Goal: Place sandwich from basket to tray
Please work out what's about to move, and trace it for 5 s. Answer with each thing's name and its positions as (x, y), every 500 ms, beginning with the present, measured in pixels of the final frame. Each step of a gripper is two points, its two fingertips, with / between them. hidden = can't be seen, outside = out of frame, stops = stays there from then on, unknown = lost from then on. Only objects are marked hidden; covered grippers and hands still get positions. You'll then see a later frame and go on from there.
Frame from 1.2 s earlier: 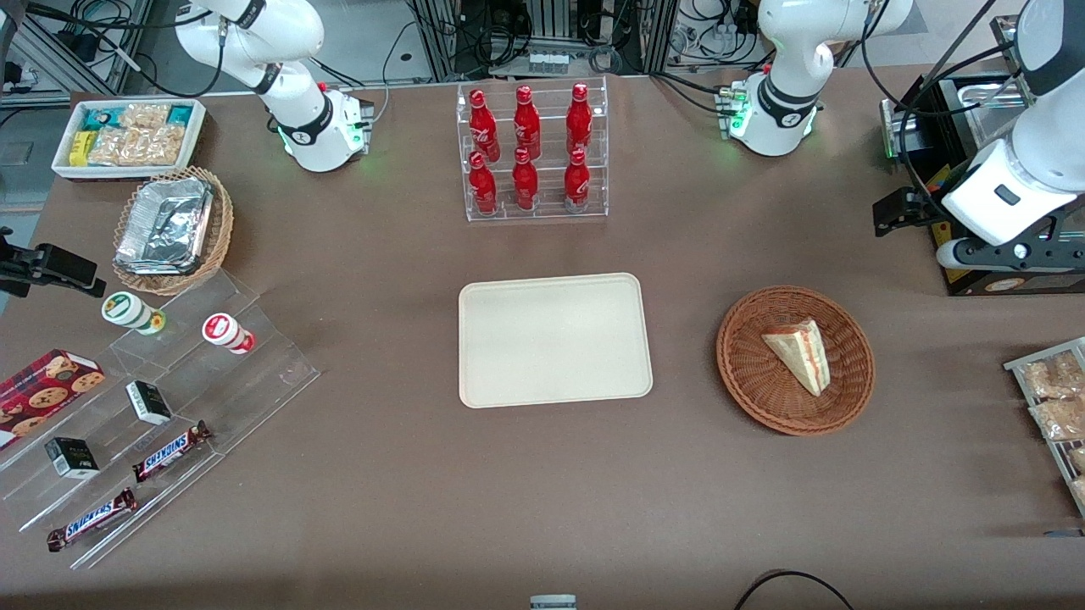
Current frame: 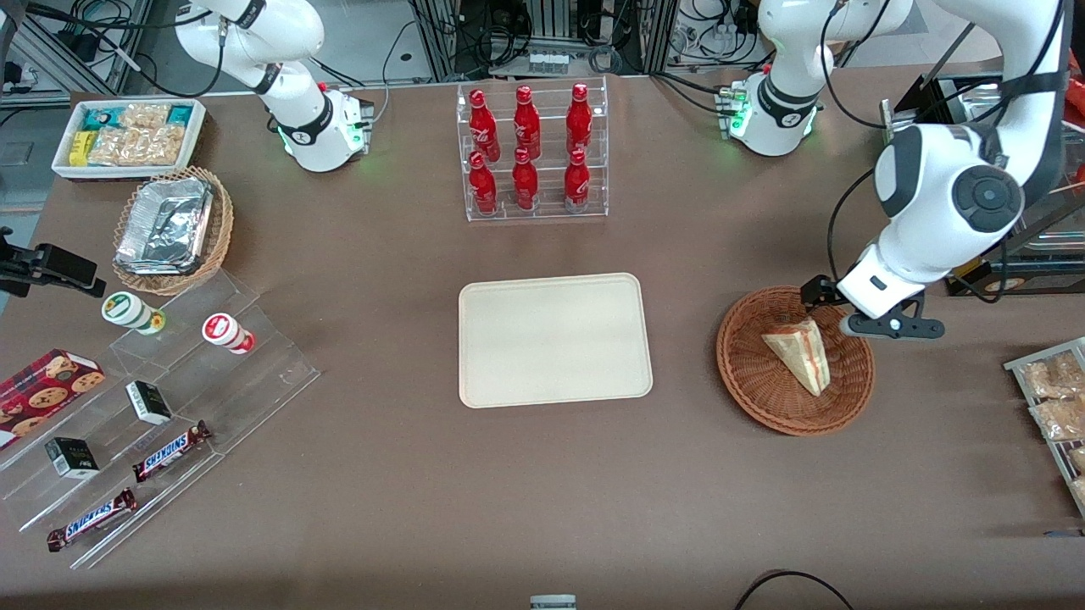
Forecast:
triangular sandwich: (800, 354) (800, 354) (800, 354) (800, 354) (791, 356) (733, 358) (635, 354) (565, 343) (555, 340) stops
gripper: (810, 308)/(863, 312) (801, 331)/(846, 317) (796, 346)/(829, 320) (785, 355)/(813, 331) (791, 341)/(804, 333) (725, 340)/(734, 338) (624, 333)/(633, 331) (553, 325)/(562, 322) (546, 320)/(554, 317) (548, 325)/(560, 322) (530, 330)/(573, 318)

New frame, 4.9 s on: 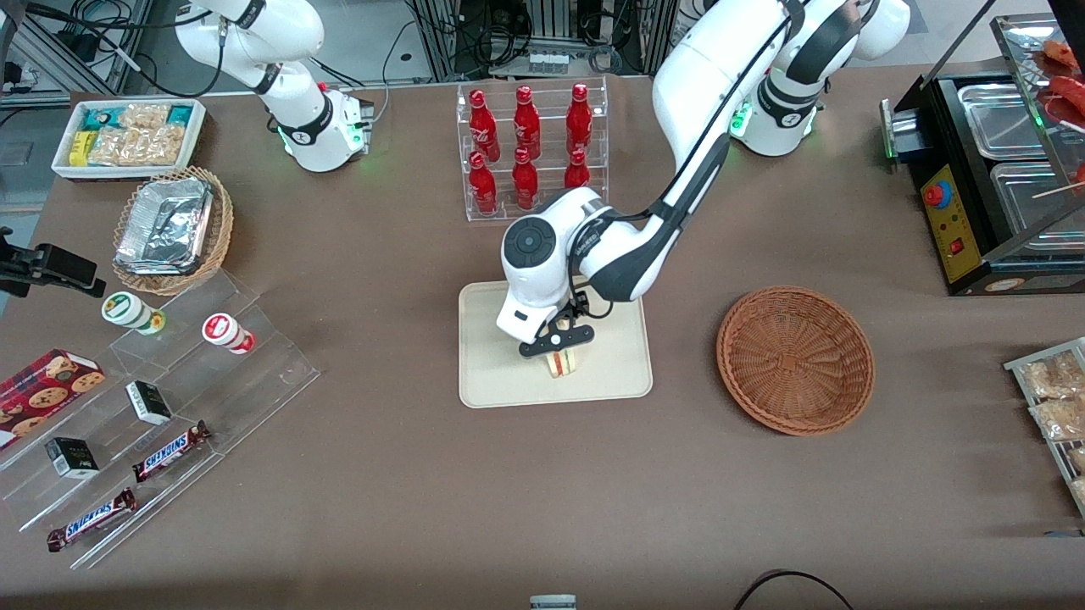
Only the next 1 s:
gripper: (534, 331)/(571, 321) (564, 340)/(614, 326) (651, 358)/(704, 349)

